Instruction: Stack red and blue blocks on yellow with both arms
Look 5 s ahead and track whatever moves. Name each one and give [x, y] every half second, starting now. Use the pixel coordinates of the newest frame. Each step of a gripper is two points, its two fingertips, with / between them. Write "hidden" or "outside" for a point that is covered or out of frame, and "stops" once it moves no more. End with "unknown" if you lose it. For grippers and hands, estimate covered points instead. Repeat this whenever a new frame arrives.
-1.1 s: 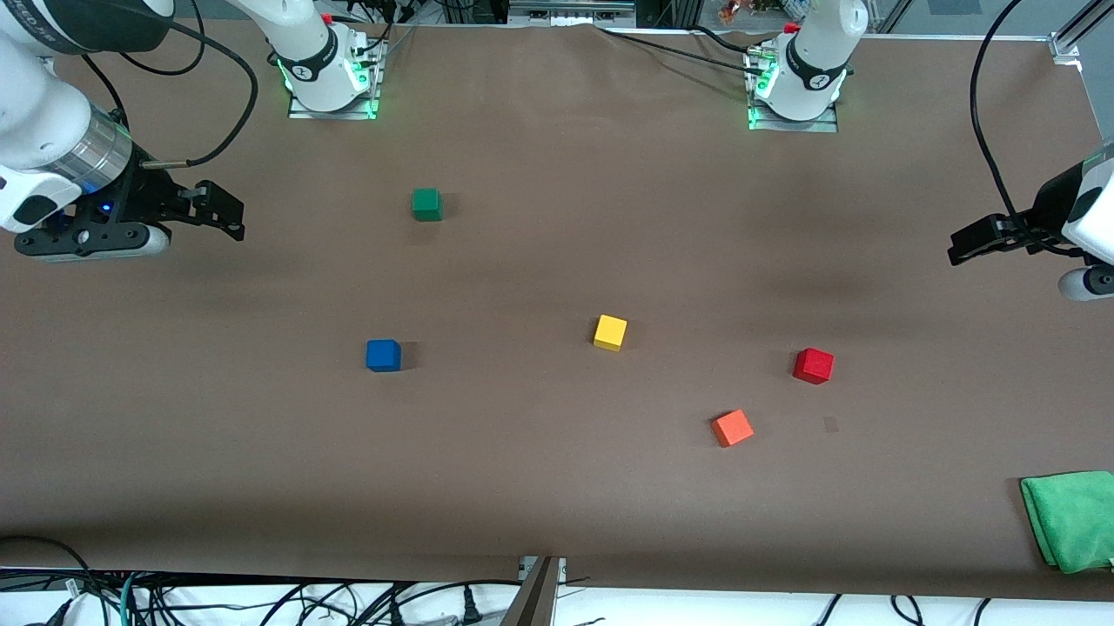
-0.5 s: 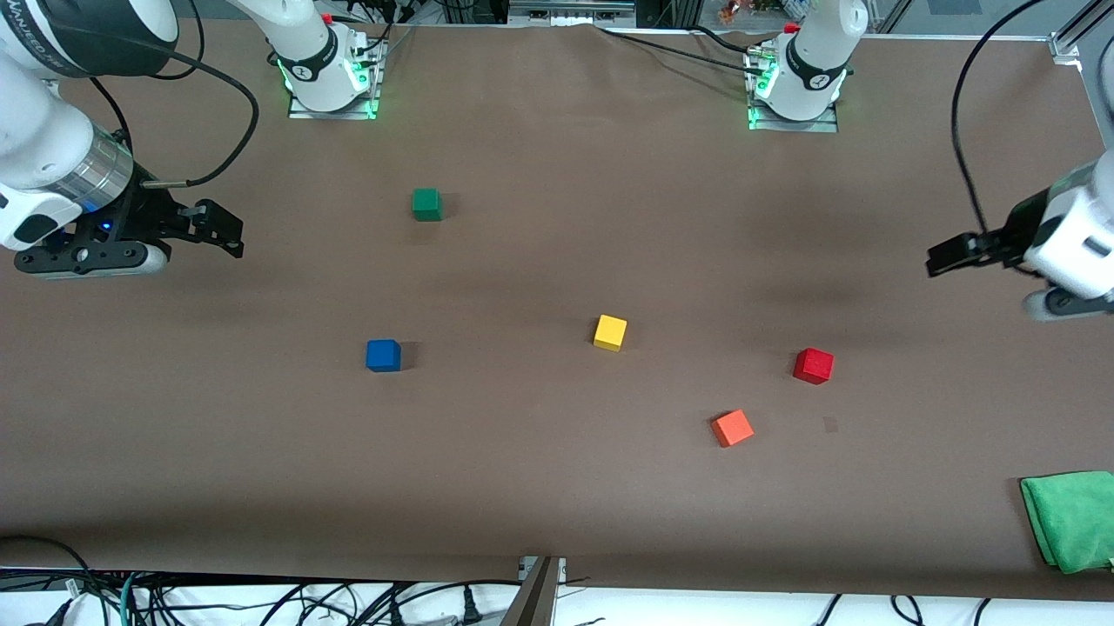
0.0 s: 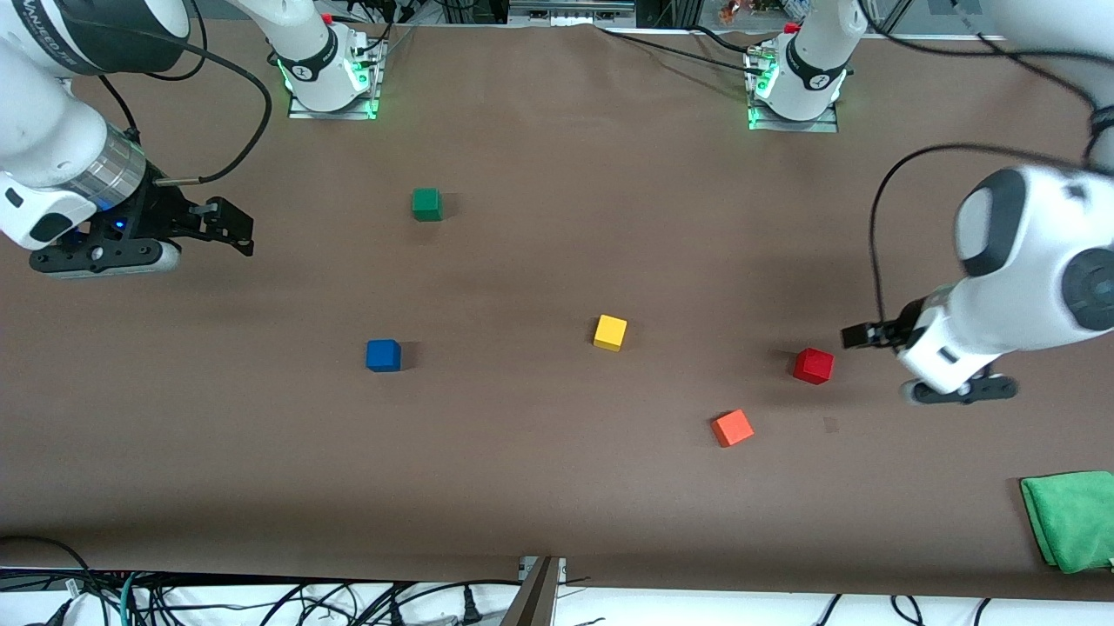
blue block: [383, 355] [383, 355] [383, 355] [383, 355] [383, 355] [383, 355] [383, 355] [390, 353] [402, 350] [420, 343] [447, 332]
robot's left gripper: [848, 342]/[905, 338] [807, 368]/[857, 370] [796, 370]/[844, 380] [791, 358]/[835, 370] [795, 365]/[822, 375] [703, 361]/[732, 370] [616, 330]/[643, 340] [600, 319]/[627, 328] [601, 314]/[628, 323] [600, 318]/[626, 327] [609, 318]/[659, 331]
robot's right gripper: [181, 256]/[247, 251] [209, 269]/[272, 264] [238, 271]/[300, 264] [282, 296]/[339, 288] [334, 336]/[386, 331] [356, 357]/[402, 356] [362, 355]/[401, 357] [370, 356]/[396, 357] [370, 352]/[399, 354] [410, 337]/[441, 339] [430, 327]/[460, 331]

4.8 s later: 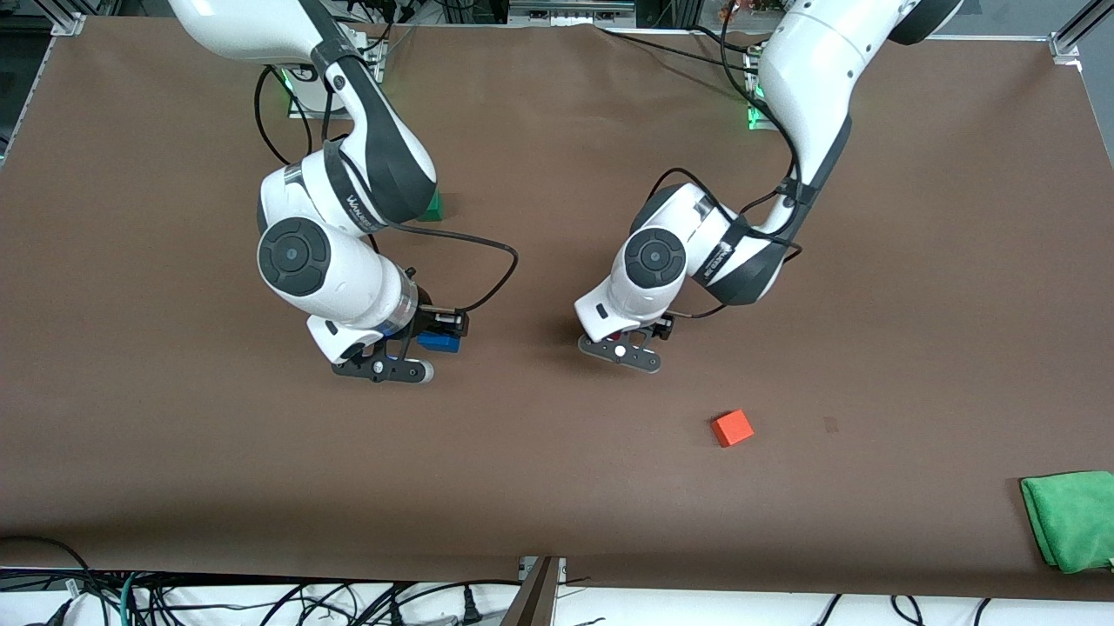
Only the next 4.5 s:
blue block: [439, 336] [467, 322] [530, 300] [605, 293] [616, 306] stops
robot's left gripper: [600, 319]/[644, 332] [688, 352]/[747, 357] [891, 339]/[960, 327] [969, 273]/[1044, 259] [968, 260]/[1040, 249] stops
robot's right gripper: [424, 330]/[455, 333] [450, 316]/[480, 321] [519, 288]/[547, 299] [604, 280]/[630, 293] [607, 297]/[632, 309] [606, 306]/[630, 317] [601, 303]/[636, 319] [577, 301]/[622, 323] [431, 277]/[488, 295] [284, 194]/[347, 200]

